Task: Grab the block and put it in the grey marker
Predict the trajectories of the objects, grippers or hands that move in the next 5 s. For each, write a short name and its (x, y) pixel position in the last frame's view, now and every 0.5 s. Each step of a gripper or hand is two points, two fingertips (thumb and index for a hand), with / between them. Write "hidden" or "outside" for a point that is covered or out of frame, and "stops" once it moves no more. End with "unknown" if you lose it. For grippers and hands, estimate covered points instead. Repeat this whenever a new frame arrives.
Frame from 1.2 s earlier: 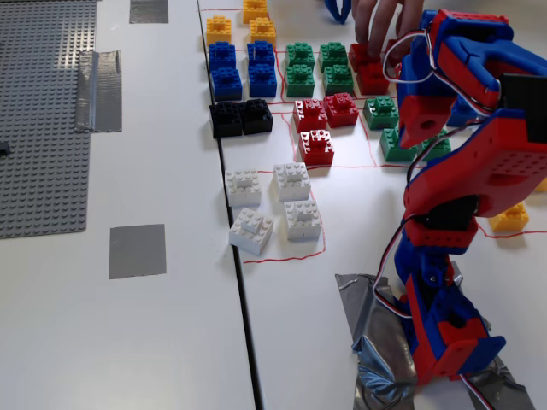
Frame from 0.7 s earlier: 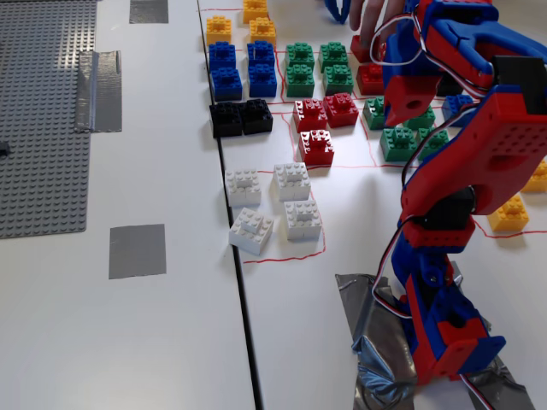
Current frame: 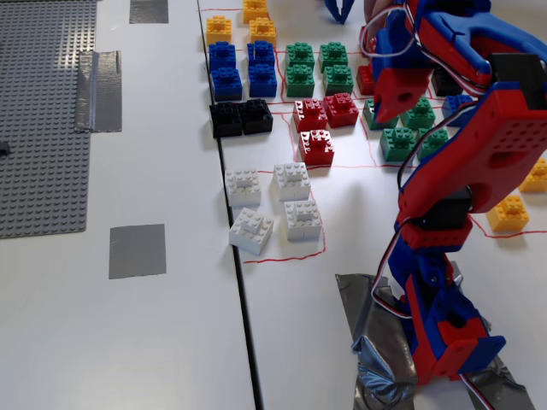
black block: (256, 116) (256, 116) (256, 116) (256, 116) (256, 116) (256, 116) (256, 116) (252, 121) (251, 126) (255, 117) (249, 114)
black block: (226, 120) (226, 120) (226, 120) (226, 120) (226, 120) (226, 120) (226, 120) (214, 121) (209, 121) stops
red and blue gripper: (377, 114)/(376, 123) (285, 114)/(286, 126) (282, 116)/(284, 129) (278, 118)/(281, 133) (273, 119)/(279, 136) (267, 114)/(275, 135) (260, 109)/(272, 135) (258, 109)/(270, 137) (252, 116)/(264, 140) (251, 109)/(267, 131) (243, 106)/(265, 128)
human hand: (386, 30)/(370, 34) outside outside outside outside outside outside outside outside outside (234, 43)/(200, 47)

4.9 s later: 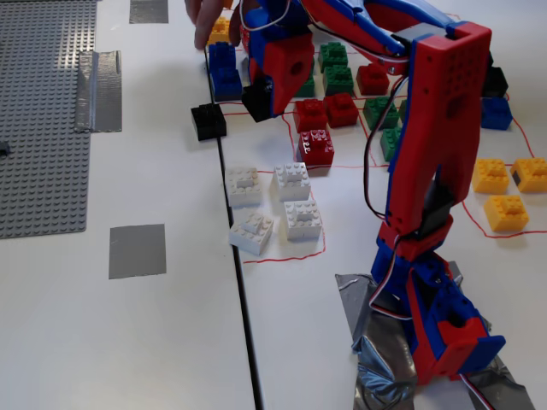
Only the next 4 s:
black block: (260, 102) (207, 165) (155, 229) (137, 244) (139, 256) (143, 258) stops
red and blue gripper: (256, 93)/(274, 116) (194, 160)/(227, 174) (132, 226)/(179, 232) (116, 247)/(162, 251) (107, 245)/(162, 252) (112, 192)/(166, 205) (174, 112)/(195, 124) (278, 69)/(285, 78) (358, 54)/(361, 63)

